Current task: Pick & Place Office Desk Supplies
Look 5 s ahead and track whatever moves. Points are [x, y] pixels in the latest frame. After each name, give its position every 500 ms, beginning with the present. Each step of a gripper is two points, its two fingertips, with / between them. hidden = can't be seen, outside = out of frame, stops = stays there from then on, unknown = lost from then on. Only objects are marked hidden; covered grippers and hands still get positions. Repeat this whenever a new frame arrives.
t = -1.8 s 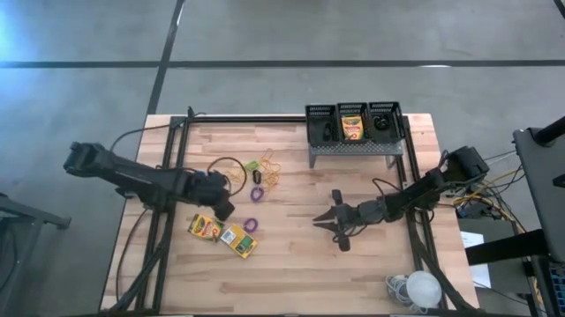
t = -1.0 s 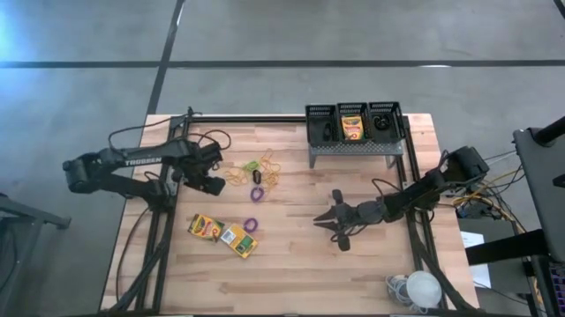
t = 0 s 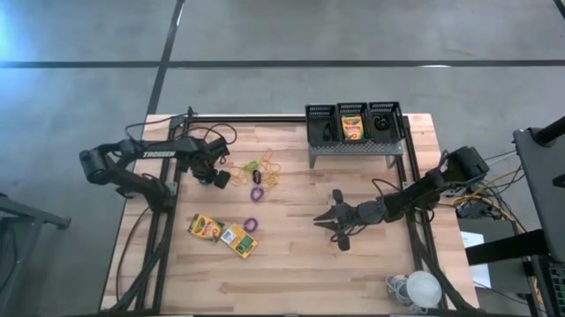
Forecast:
blue spiral hair tie: [205, 180] [236, 193] [267, 206] [291, 219] [286, 227] [284, 229] [284, 230] [286, 229] [289, 227] [367, 182] [382, 130]
robot's left gripper: [207, 179]/[209, 180] [225, 194]/[225, 195] [277, 212]/[277, 212] [288, 224]/[288, 224] [282, 231]/[282, 232] [281, 233]/[281, 234] [281, 234]/[280, 235] [282, 233]/[280, 236] [284, 214]/[283, 224] [284, 206]/[284, 216] [284, 205]/[285, 214]
robot's right gripper: [313, 224]/[313, 221] [313, 222]/[313, 219] [313, 219]/[313, 216] [311, 216]/[312, 211] [309, 222]/[306, 208] [294, 226]/[289, 211] [289, 235]/[284, 225] [284, 226]/[284, 225] [309, 222]/[309, 221] [366, 193]/[367, 192] [386, 121]/[388, 120]

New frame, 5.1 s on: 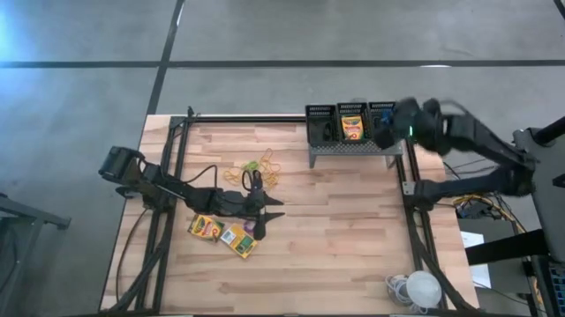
blue spiral hair tie: [386, 117] [386, 124] [386, 130] [386, 133] stops
robot's left gripper: [284, 205]/[285, 214] [284, 205]/[285, 214] [284, 205]/[285, 214] [283, 205]/[284, 214] [283, 205]/[284, 215] [285, 204]/[286, 214] [282, 213]/[281, 223] [262, 198]/[265, 207] [239, 196]/[244, 201] [231, 174]/[238, 176] [233, 174]/[238, 175]
robot's right gripper: [390, 115]/[391, 114] [386, 120]/[387, 119] [385, 124]/[386, 123] [382, 131]/[384, 130] [385, 124]/[393, 120] [366, 136]/[370, 132] [322, 215]/[323, 211] [292, 238]/[294, 232] [290, 243]/[292, 233] [292, 242]/[293, 232] [298, 245]/[298, 235]

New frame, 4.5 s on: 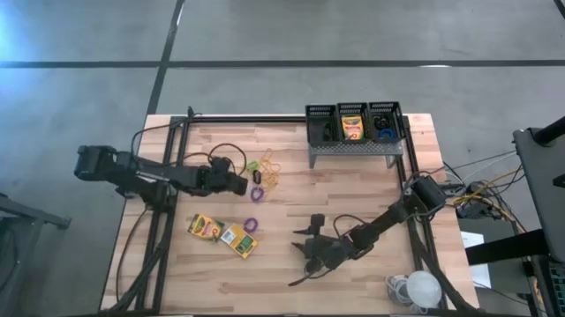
yellow rubber band: hidden hidden hidden hidden hidden hidden [286, 201] [288, 201] [289, 202] [296, 194] [307, 170]
robot's left gripper: [231, 174]/[238, 176] [233, 174]/[238, 175] [236, 177]/[241, 178] [239, 182]/[239, 182] [248, 182]/[248, 182] [272, 198]/[272, 198] [283, 200]/[283, 200] [284, 200]/[284, 200] [283, 199]/[283, 200] [278, 192]/[282, 199] [278, 192]/[282, 199]
robot's right gripper: [292, 242]/[293, 232] [298, 245]/[298, 235] [298, 245]/[298, 235] [298, 245]/[299, 235] [301, 243]/[302, 234] [307, 237]/[307, 227] [299, 221]/[297, 207] [282, 210]/[283, 196] [285, 204]/[286, 204] [300, 194]/[300, 194] [325, 124]/[325, 124]

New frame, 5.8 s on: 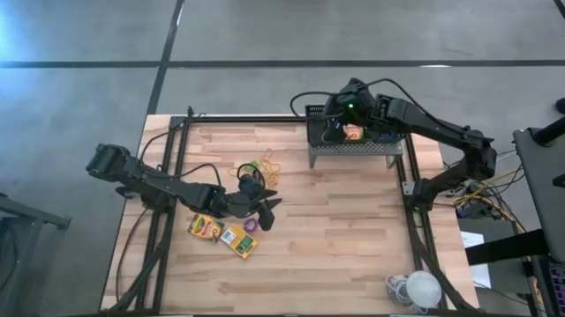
robot's left gripper: [277, 192]/[282, 199] [277, 192]/[282, 199] [277, 193]/[281, 200] [276, 193]/[281, 200] [271, 205]/[274, 212] [253, 241]/[254, 249] [251, 257]/[250, 264] [252, 252]/[251, 263] [255, 246]/[256, 259] [251, 245]/[254, 255] [251, 244]/[253, 252]
robot's right gripper: [330, 108]/[330, 108] [326, 116]/[327, 114] [321, 128]/[325, 121] [314, 202]/[314, 196] [315, 240]/[315, 236] [311, 249]/[310, 245] stops

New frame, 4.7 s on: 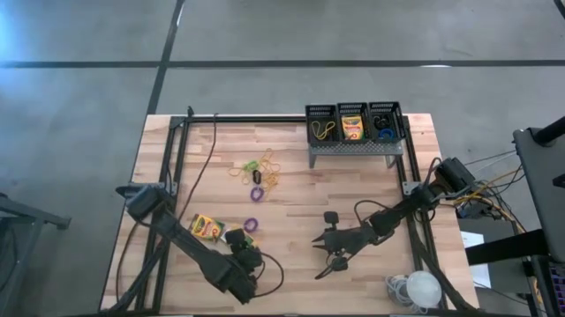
yellow crayon box: [238, 240] [234, 235] [225, 229] [234, 236] [259, 245] [287, 253] [293, 254] [297, 251] [323, 226] [345, 166] [355, 124]
yellow crayon box: [206, 227] [204, 225] [195, 219] stops
robot's left gripper: [252, 246]/[254, 255] [249, 240]/[250, 247] [233, 232]/[235, 236] [239, 241]/[239, 241] [276, 265]/[276, 266] [294, 257]/[294, 257] [298, 253]/[298, 253] [297, 247]/[299, 252] [290, 235]/[294, 246] stops
robot's right gripper: [313, 246]/[312, 243] [313, 246]/[313, 243] [313, 246]/[313, 243] [313, 246]/[312, 243] [311, 257]/[309, 248] [306, 253]/[302, 241] [301, 257]/[298, 249] [302, 253]/[301, 251] [320, 232]/[320, 231] [352, 168]/[352, 167] [360, 119]/[361, 118]

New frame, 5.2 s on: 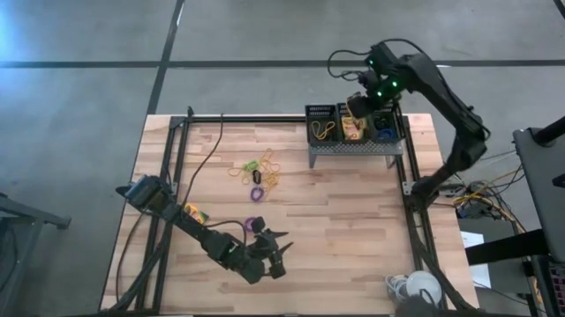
robot's left gripper: [288, 233]/[293, 243] [288, 233]/[293, 243] [288, 234]/[292, 243] [288, 234]/[292, 243] [288, 234]/[292, 243] [288, 234]/[292, 243] [288, 234]/[292, 243] [288, 233]/[292, 243] [288, 233]/[292, 243] [288, 233]/[292, 242] [251, 220]/[257, 227]
robot's right gripper: [358, 115]/[359, 114] [353, 114]/[354, 113] [351, 116]/[352, 116] [348, 118]/[350, 118] [348, 121]/[349, 121] [345, 121]/[351, 120] [349, 125]/[357, 124] [359, 114]/[366, 110] [346, 168]/[349, 159] [327, 219]/[326, 211] [327, 224]/[326, 217]

